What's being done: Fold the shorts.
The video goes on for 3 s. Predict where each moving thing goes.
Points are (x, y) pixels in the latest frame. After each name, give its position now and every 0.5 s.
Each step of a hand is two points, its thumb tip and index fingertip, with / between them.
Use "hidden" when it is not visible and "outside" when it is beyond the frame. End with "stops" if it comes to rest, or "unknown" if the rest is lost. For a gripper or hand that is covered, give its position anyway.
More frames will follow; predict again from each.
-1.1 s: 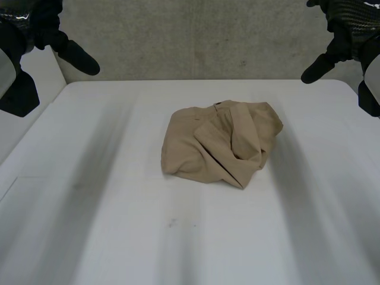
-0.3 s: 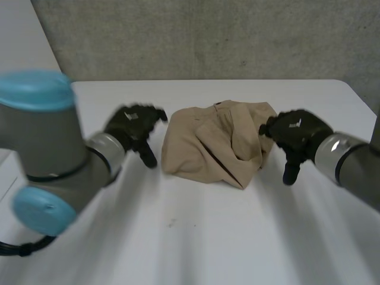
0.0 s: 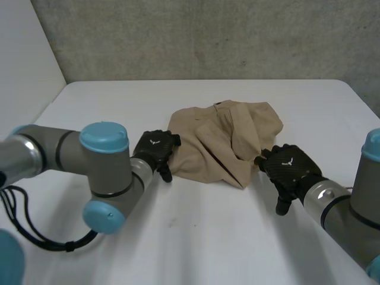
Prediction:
khaki shorts: (218, 142) (123, 116) (187, 166) (195, 173) (195, 173) (199, 167) (200, 170)
left robot hand: (168, 179)/(178, 143) (78, 53)/(75, 38) (243, 192)/(277, 145) (134, 186)/(145, 127) (106, 168)/(119, 128) (122, 179)/(136, 142) (134, 159)/(143, 140)
right robot hand: (280, 212)/(256, 162) (280, 216)/(255, 166) (299, 202)/(281, 151) (285, 144)/(258, 94) (195, 160)/(178, 117) (206, 128)/(195, 111) (257, 147)/(243, 127)

